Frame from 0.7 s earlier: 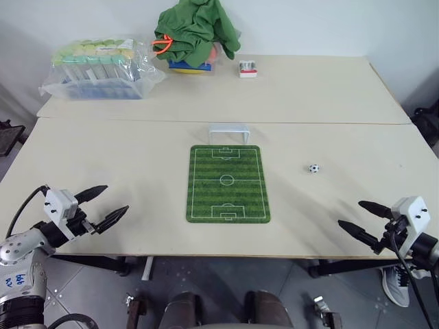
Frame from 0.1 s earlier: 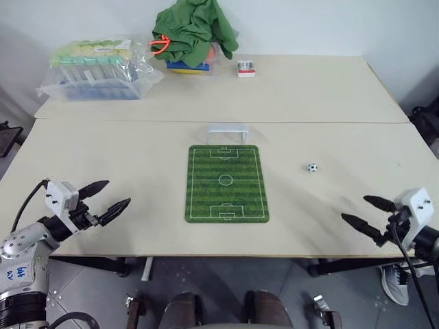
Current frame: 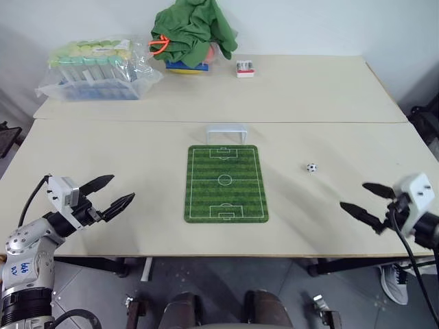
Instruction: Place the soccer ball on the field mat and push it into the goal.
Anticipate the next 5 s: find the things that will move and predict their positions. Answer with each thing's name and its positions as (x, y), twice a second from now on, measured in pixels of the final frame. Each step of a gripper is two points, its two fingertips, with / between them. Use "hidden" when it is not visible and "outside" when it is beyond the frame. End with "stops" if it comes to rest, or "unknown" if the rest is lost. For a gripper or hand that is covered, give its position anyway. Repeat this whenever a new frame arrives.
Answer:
small black-and-white soccer ball: (311, 167) (309, 166) (307, 165) (295, 160) (265, 178) (231, 202) (217, 210) (216, 208) (216, 208) (213, 150) (216, 134)
left gripper: (115, 175)/(135, 193) (131, 180)/(148, 203) (148, 185)/(160, 213) (143, 190)/(156, 218) (139, 195)/(152, 224) (136, 200)/(148, 229) (134, 199)/(148, 227) (135, 195)/(149, 223) (136, 194)/(149, 222) (135, 188)/(149, 216) (111, 184)/(128, 207)
right gripper: (362, 184)/(340, 203) (336, 172)/(318, 188) (310, 160)/(296, 173) (292, 156)/(286, 164) (261, 173)/(258, 182) (227, 197)/(226, 207) (210, 198)/(212, 219) (207, 194)/(209, 216) (211, 213)/(211, 219) (227, 148)/(226, 151) (261, 143)/(259, 156)

